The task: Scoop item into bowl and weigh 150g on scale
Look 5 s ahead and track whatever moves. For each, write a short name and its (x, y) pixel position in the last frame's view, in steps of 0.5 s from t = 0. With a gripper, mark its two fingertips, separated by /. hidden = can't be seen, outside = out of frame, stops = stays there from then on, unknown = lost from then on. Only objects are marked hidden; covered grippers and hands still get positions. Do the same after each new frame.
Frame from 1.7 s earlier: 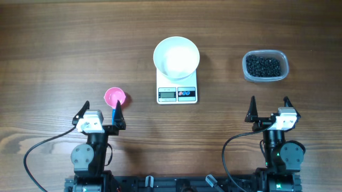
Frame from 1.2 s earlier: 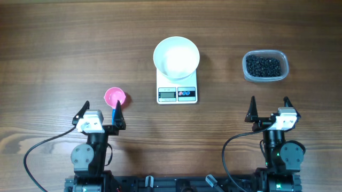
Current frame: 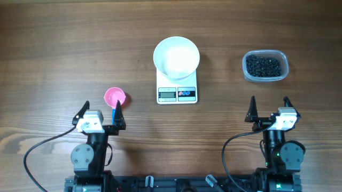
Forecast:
robot's left gripper: (89, 102)/(118, 102) (89, 102)/(118, 102) (89, 102)/(118, 102) (89, 102)/(118, 102) (89, 102)/(118, 102) (118, 98)/(143, 114) (120, 104)/(145, 132) (114, 88)/(140, 108) (118, 90)/(142, 104) (104, 84)/(132, 83) (106, 95)/(134, 90)

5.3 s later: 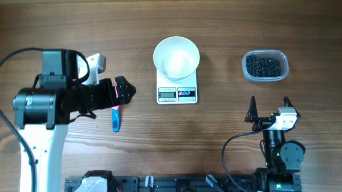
robot's left gripper: (109, 96)/(135, 90) (111, 101)/(137, 94) (111, 101)/(137, 94) (111, 100)/(137, 93) (111, 97)/(136, 89) (109, 95)/(134, 86) (104, 97)/(131, 88) (102, 98)/(129, 88) (102, 98)/(129, 88) (102, 98)/(129, 89) (91, 107)/(117, 93)

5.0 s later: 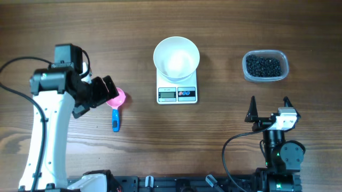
pink scoop with blue handle: (115, 105) (115, 105) (115, 105) (115, 105) (115, 105) (116, 106) (116, 106) (116, 105) (117, 98) (117, 91) (111, 80)
robot's left gripper: (91, 107)/(117, 93) (99, 121)/(123, 108) (102, 121)/(122, 110) (106, 121)/(127, 112) (111, 120)/(124, 114) (118, 117)/(123, 115) (125, 115)/(127, 114) (127, 114)/(127, 114) (136, 87)/(136, 87) (137, 96)/(137, 96) (133, 84)/(133, 85)
robot's right gripper: (253, 97)/(284, 97) (253, 97)/(284, 97) (253, 97)/(284, 97) (253, 97)/(284, 97) (253, 97)/(284, 97) (253, 97)/(284, 97) (253, 97)/(284, 97) (253, 97)/(284, 97) (253, 97)/(284, 97) (253, 97)/(284, 97) (245, 102)/(262, 92)

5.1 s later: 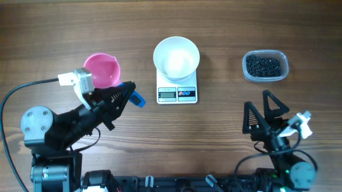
pink scoop with blue handle: (110, 78) (111, 77) (103, 65) (135, 44) (141, 39) (141, 37) (143, 38) (144, 38) (142, 36) stops
robot's left gripper: (133, 84)/(133, 84) (134, 83)/(134, 84) (130, 67)/(130, 67) (160, 49)/(160, 49) (160, 44)/(160, 44) (162, 42)/(162, 42) (163, 42)/(163, 42) (165, 40)/(165, 40) stops
robot's right gripper: (248, 102)/(265, 91) (244, 108)/(261, 97) (239, 95)/(238, 93) (227, 53)/(223, 57) (185, 56)/(189, 61) (164, 58)/(166, 66) (168, 50)/(169, 57) (166, 51)/(167, 56) (167, 50)/(168, 54) stops

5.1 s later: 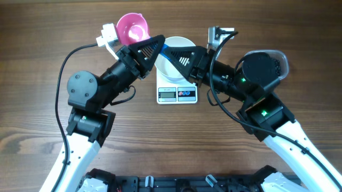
pink scoop with blue handle: (141, 36) (142, 36) (143, 35) (180, 26) (222, 37) (253, 63) (255, 54) (256, 41) (277, 19) (281, 20) (280, 20)
robot's left gripper: (163, 39)/(163, 39) (163, 39)/(163, 39) (163, 41)/(163, 38) (168, 53)/(169, 43) (159, 86)/(174, 76) (133, 100)/(157, 90) (130, 92)/(155, 84) (129, 95)/(156, 91) (148, 96)/(175, 98) (153, 93)/(179, 90) (156, 91)/(182, 92)
robot's right gripper: (167, 50)/(168, 53) (167, 51)/(168, 53) (167, 51)/(168, 52) (191, 34)/(192, 35) (254, 57)/(255, 57) (264, 74)/(265, 75) (266, 66)/(267, 66) (267, 53)/(268, 53) (283, 35)/(284, 36) stops

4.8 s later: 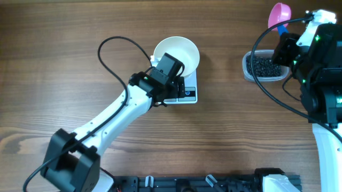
robot's left gripper: (154, 89)/(181, 88) (149, 96)/(175, 99) (156, 89)/(182, 91) (155, 91)/(180, 93) (156, 91)/(181, 93) (157, 93)/(181, 94) stops

